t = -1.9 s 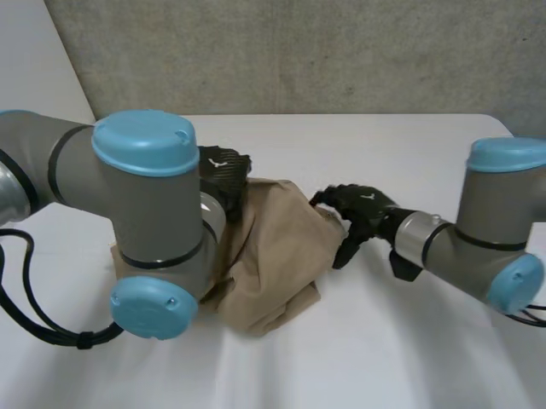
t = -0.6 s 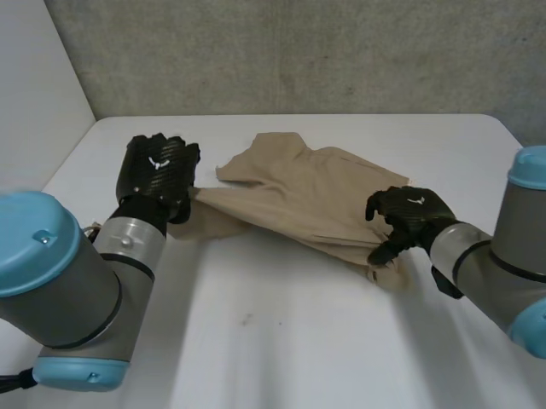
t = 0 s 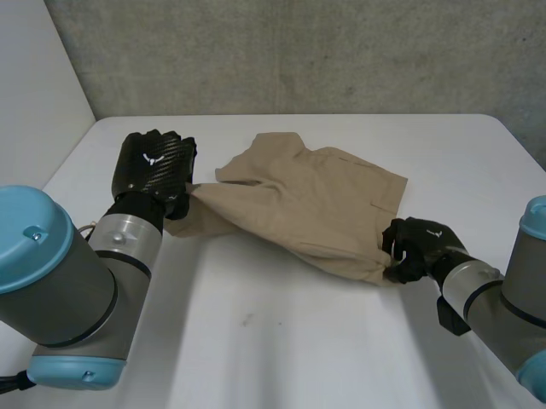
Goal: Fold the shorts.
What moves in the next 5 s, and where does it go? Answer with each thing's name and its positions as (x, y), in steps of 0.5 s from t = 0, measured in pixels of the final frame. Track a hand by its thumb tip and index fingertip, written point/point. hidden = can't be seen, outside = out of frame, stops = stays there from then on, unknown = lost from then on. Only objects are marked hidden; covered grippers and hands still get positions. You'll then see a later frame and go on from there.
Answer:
khaki shorts: (297, 204) (293, 241) (300, 180) (306, 112) (298, 218) (305, 260) (300, 275) (297, 276) (293, 276) (288, 278) (295, 270)
left robot hand: (187, 198)/(192, 177) (171, 207)/(179, 188) (162, 213)/(171, 194) outside (189, 251)/(199, 228) (188, 299)/(207, 249) (202, 264)/(226, 190) (222, 215)/(240, 175) (214, 217)/(224, 198) (199, 224)/(211, 194) (177, 287)/(194, 228)
right robot hand: (388, 273)/(386, 251) (419, 239)/(409, 217) (438, 218)/(423, 197) outside (397, 248)/(379, 225) (415, 324)/(391, 302) (422, 319)/(398, 294) (420, 318)/(395, 292) (417, 320)/(393, 293) (411, 314)/(387, 288) (409, 289)/(393, 267)

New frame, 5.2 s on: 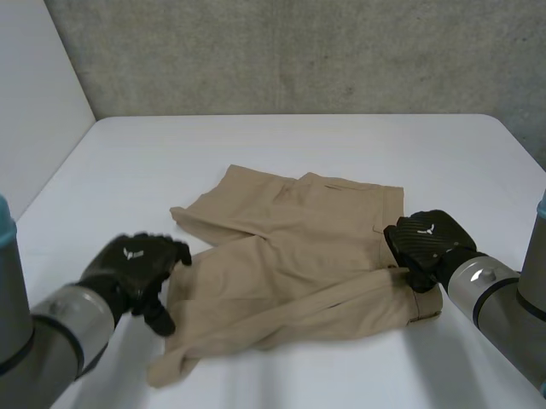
khaki shorts: (299, 266) (300, 265) (302, 270) (297, 279) (290, 274) (301, 266) (316, 311) (317, 285) (319, 248) (322, 245) (324, 245)
left robot hand: (168, 331)/(187, 260) (174, 347)/(191, 301) (178, 327)/(191, 304) (174, 326)/(188, 305) (177, 273)/(186, 257) (165, 295)/(174, 277) (155, 405)/(171, 382) (202, 251)/(213, 232) (227, 192)/(240, 165) (233, 208)/(255, 149) (220, 278)/(232, 207)
right robot hand: (409, 279)/(397, 260) (415, 289)/(401, 267) (440, 317)/(415, 283) (456, 355)/(420, 304) (433, 377)/(400, 318) (453, 320)/(429, 286) (501, 350)/(472, 324) (444, 263)/(427, 238) (415, 214)/(397, 186) (418, 220)/(393, 166) (434, 282)/(419, 233)

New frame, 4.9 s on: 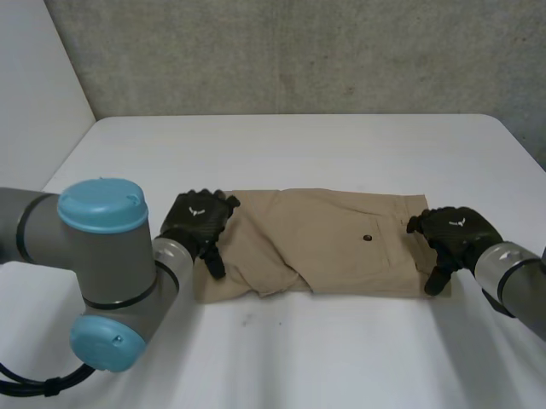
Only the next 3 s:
khaki shorts: (322, 245) (335, 245) (347, 249) (336, 255) (311, 254) (300, 261) (299, 267)
left robot hand: (219, 274)/(235, 202) (219, 278)/(225, 205) (204, 258)/(210, 176) (174, 243)/(185, 155) (167, 236)/(179, 148) (226, 238)/(239, 153) (260, 278)/(268, 203)
right robot hand: (431, 290)/(410, 228) (464, 259)/(457, 238) (488, 248)/(475, 226) (435, 253)/(417, 229) (294, 280)/(271, 261) (302, 261)/(278, 211) (342, 272)/(320, 204)

